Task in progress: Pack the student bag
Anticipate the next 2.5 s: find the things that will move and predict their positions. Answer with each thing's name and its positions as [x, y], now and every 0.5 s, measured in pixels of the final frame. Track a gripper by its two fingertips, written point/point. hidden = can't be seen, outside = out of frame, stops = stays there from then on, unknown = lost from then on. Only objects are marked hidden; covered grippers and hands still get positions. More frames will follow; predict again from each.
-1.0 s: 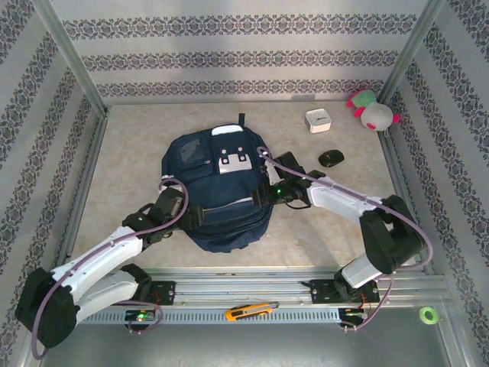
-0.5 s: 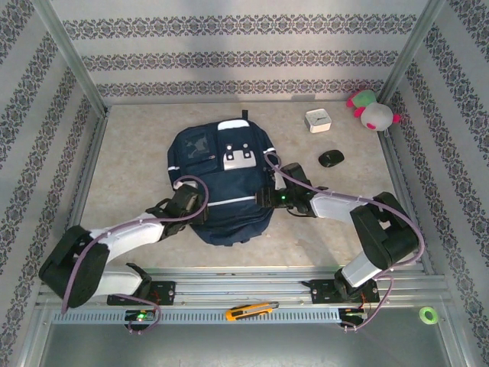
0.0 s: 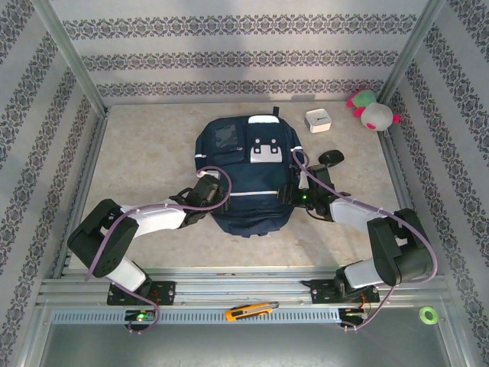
robot's left gripper: [212, 197]/[225, 198] [193, 178]/[219, 180] [140, 182]/[170, 182] [147, 182]/[175, 186] [137, 166]/[164, 164] [140, 171]/[167, 170]
robot's right gripper: [280, 194]/[289, 196] [289, 186]/[309, 189] [321, 182]/[347, 185] [320, 178]/[346, 180] [314, 169]/[339, 169] [315, 166]/[340, 166]

